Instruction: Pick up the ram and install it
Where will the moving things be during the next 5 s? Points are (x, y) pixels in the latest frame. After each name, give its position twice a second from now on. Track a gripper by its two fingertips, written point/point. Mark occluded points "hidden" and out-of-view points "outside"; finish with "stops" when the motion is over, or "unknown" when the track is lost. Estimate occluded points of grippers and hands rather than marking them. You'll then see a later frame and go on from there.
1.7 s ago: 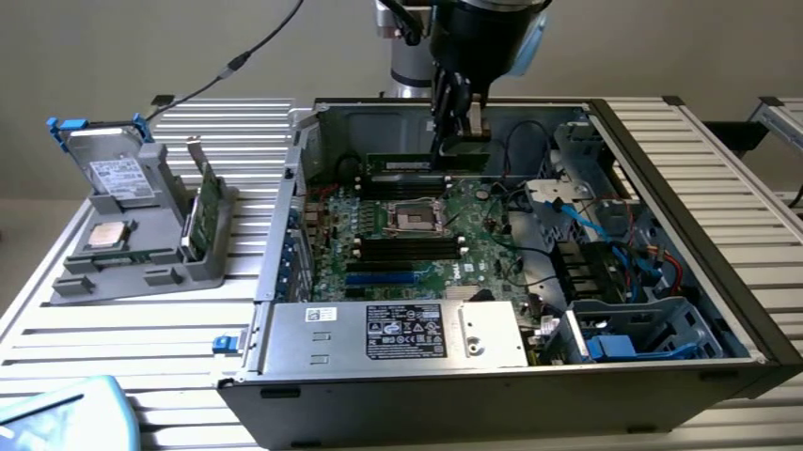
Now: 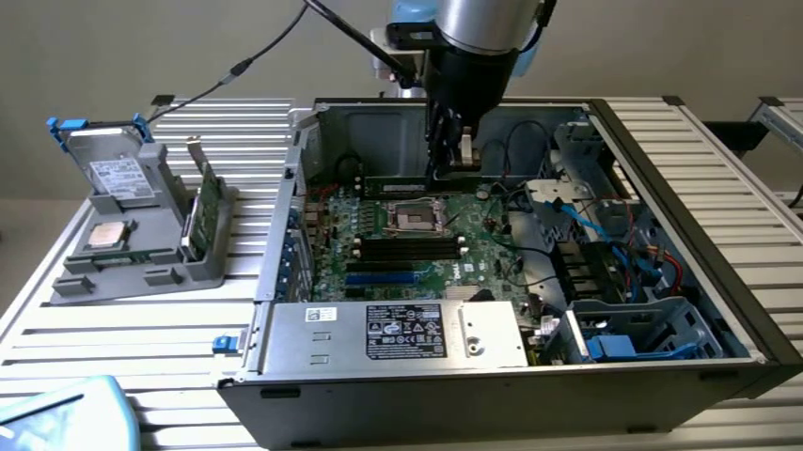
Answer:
green RAM stick: (422, 187) (420, 191) (419, 196) (417, 201) (417, 207) (417, 212) (417, 217) (417, 220) (417, 224) (416, 228) (414, 232)
gripper: (434, 183)/(435, 185) (431, 189)/(432, 191) (429, 195)/(430, 198) (428, 201)/(429, 203) (428, 205)/(429, 208) (428, 210)/(428, 213) (428, 216)/(429, 218) (428, 219)/(428, 222) (427, 221)/(427, 224) (426, 225)/(426, 228) (424, 229)/(425, 232)

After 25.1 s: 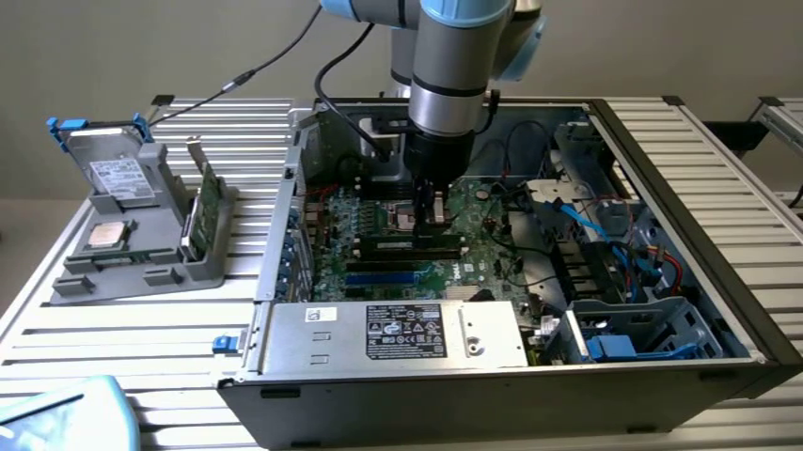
gripper: (420, 242)/(420, 244) (420, 242)/(420, 244) (420, 243)/(420, 245) (420, 243)/(420, 245) (419, 244)/(420, 246) (419, 244)/(419, 246) (419, 244)/(419, 247) (418, 244)/(419, 247) (417, 239)/(420, 252) (417, 230)/(421, 248) (418, 219)/(422, 238)

